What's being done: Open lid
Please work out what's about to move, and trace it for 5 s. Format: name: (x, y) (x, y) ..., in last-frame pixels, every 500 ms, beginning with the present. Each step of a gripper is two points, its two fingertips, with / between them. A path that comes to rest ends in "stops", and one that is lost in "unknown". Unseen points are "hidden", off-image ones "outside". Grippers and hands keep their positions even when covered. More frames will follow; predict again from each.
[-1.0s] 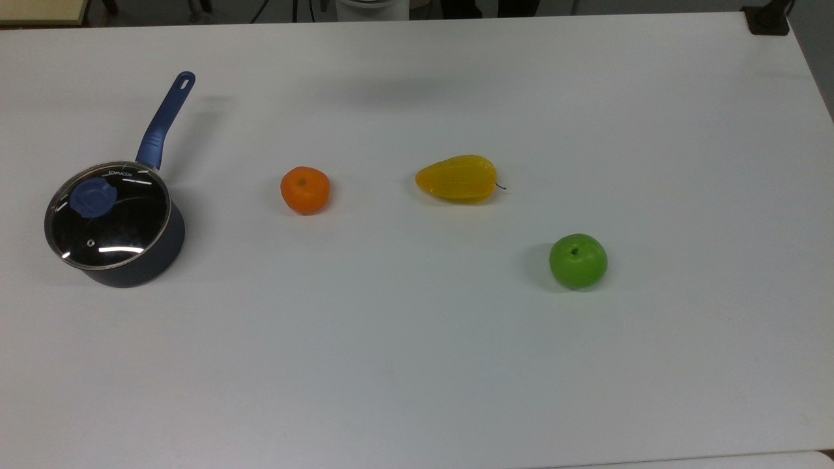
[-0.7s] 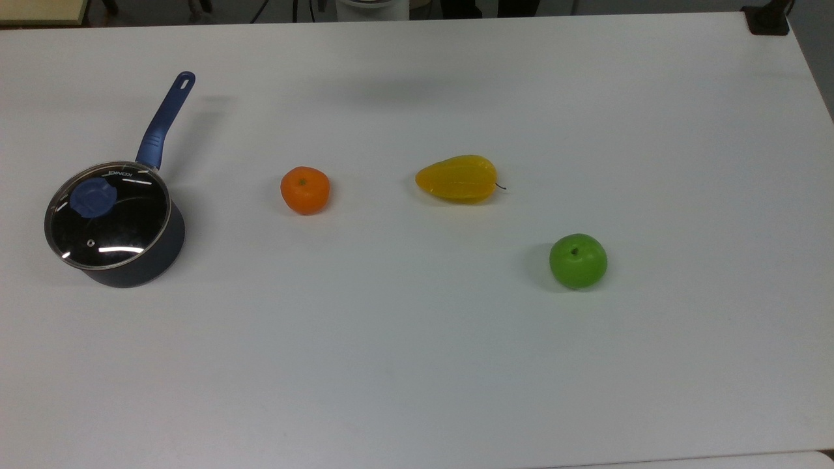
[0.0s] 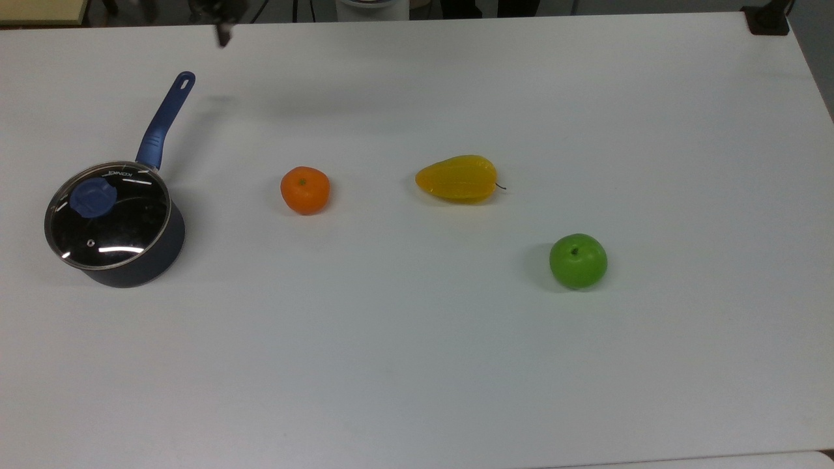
glass lid with blue knob: (108, 215) (108, 215) (108, 215) (107, 215) (105, 214) (97, 206) (147, 198) (287, 221) (390, 249) (405, 270) (404, 274)
gripper: (151, 23)/(218, 46) (64, 99)/(124, 128) (58, 166)/(114, 194) (63, 179)/(113, 209) (76, 191)/(111, 212) (68, 181)/(101, 203) (111, 170)/(149, 190) (261, 203)/(303, 217) (365, 235)/(406, 241) (384, 260)/(424, 264) (379, 262)/(428, 266)

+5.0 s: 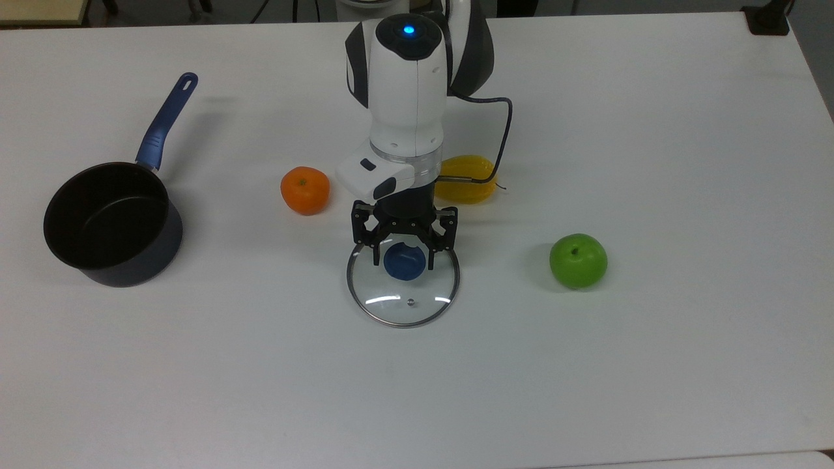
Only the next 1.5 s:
gripper: (379, 262)/(428, 266) (371, 257)/(431, 263) (317, 151)/(384, 162) (251, 23)/(322, 28)

